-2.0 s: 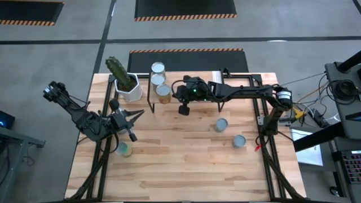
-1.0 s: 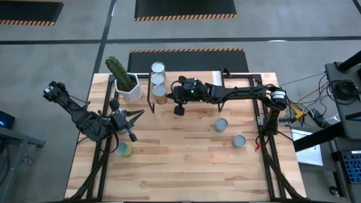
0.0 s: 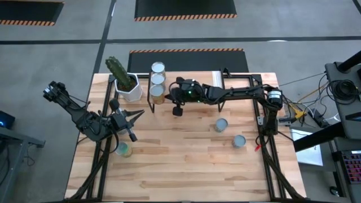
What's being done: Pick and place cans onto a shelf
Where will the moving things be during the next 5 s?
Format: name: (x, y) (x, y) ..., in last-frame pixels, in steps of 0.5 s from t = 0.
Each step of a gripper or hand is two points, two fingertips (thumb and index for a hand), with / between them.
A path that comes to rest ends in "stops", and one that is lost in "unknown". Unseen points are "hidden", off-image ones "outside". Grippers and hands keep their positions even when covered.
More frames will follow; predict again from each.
robot's left gripper: (144, 111)/(144, 111) (144, 111)/(144, 111) (144, 111)/(144, 111) (151, 123)/(151, 123) (140, 127)/(140, 127) (125, 126)/(125, 126) (119, 121)/(119, 121) (121, 123)/(121, 123) (125, 124)/(125, 124) (128, 124)/(128, 124) (122, 124)/(125, 125)
robot's right gripper: (165, 96)/(165, 96) (170, 104)/(170, 104) (193, 136)/(193, 136) (203, 130)/(203, 130) (205, 128)/(205, 128) stops

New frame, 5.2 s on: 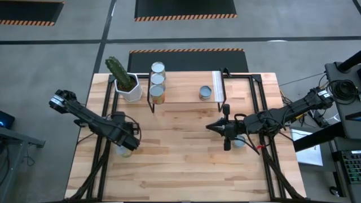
blue and yellow can: hidden hidden hidden (135, 127) (160, 130) (168, 127) (171, 125) (180, 122) (182, 97) hidden hidden
robot's left gripper: (118, 124)/(127, 125) (116, 125)/(131, 126) (120, 126)/(132, 127) (134, 123)/(146, 127) (158, 126)/(167, 136) (162, 120)/(173, 129) (164, 120)/(174, 130) (171, 116)/(182, 127) (175, 90)/(186, 101) (174, 78)/(184, 86) (177, 80)/(188, 87)

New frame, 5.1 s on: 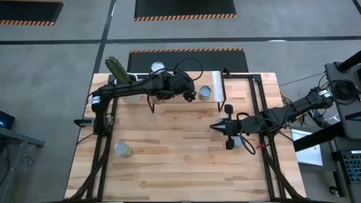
hand on the right: outside outside outside outside outside outside outside (65, 12)/(70, 16) (54, 64)/(60, 67) (33, 152)/(40, 154) outside
robot's left gripper: (177, 79)/(188, 87) (177, 79)/(188, 86) (178, 80)/(189, 87) (178, 80)/(190, 88) (177, 79)/(189, 90) (175, 100)/(182, 117) (169, 128)/(172, 147) (162, 127)/(163, 139) (161, 139)/(161, 140) (160, 138)/(160, 138) (160, 136)/(160, 136)
robot's right gripper: (210, 127)/(210, 127) (211, 127)/(211, 127) (211, 127)/(211, 127) (211, 127)/(211, 127) (211, 127)/(211, 127) (211, 127)/(211, 127) (209, 115)/(209, 115) (207, 98)/(207, 98) (206, 96)/(206, 96) (204, 99)/(204, 99) (200, 100)/(200, 100)

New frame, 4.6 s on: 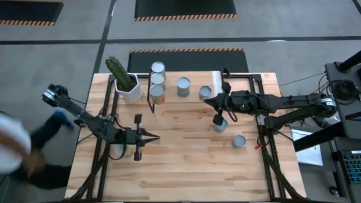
blue and yellow can: (183, 87) (183, 87) (183, 87) (183, 87) (183, 87) (183, 87) (183, 87) (183, 88) (181, 92) stops
robot's left gripper: (160, 137)/(160, 137) (160, 133)/(160, 133) (159, 134)/(159, 134) (162, 136)/(162, 136) (164, 153)/(164, 153) (155, 141)/(155, 141) stops
robot's right gripper: (204, 100)/(204, 100) (197, 101)/(197, 101) (204, 117)/(204, 117) (196, 117)/(196, 117) (190, 113)/(190, 113) (191, 93)/(191, 93) (183, 79)/(183, 79) (182, 82)/(182, 82) (179, 88)/(179, 88) (178, 88)/(178, 88) (182, 104)/(182, 104)

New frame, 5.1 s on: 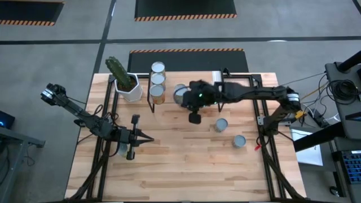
can with multicoloured label: (221, 125) (221, 125) (221, 125) (221, 125) hidden (221, 125) (221, 125) (221, 125) (219, 124) (214, 121) (201, 95)
robot's left gripper: (154, 140)/(154, 140) (154, 140)/(154, 140) (154, 140)/(154, 140) (154, 140)/(154, 140) (155, 141)/(155, 141) (155, 141)/(155, 141) (155, 140)/(155, 140) (154, 140)/(154, 140) (153, 139)/(153, 139) (147, 133)/(147, 133) (144, 129)/(144, 129)
robot's right gripper: (181, 106)/(181, 106) (181, 101)/(181, 101) (180, 98)/(180, 98) (191, 122)/(191, 122) (213, 133)/(213, 133) (223, 126)/(224, 126) (221, 129)/(224, 120) (221, 131)/(226, 119) (220, 129)/(224, 119) (215, 128)/(218, 119) (202, 102)/(206, 91)

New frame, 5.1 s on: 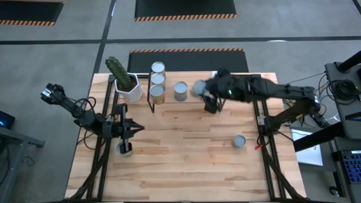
robot's right gripper: (199, 94)/(203, 83) (197, 90)/(200, 80) (195, 90)/(198, 80) (196, 94)/(199, 84) (197, 95)/(200, 85) (196, 96)/(199, 84) (196, 92)/(200, 80) (205, 107)/(206, 102) (230, 138)/(232, 135) (240, 144)/(249, 135) (237, 145)/(247, 136)

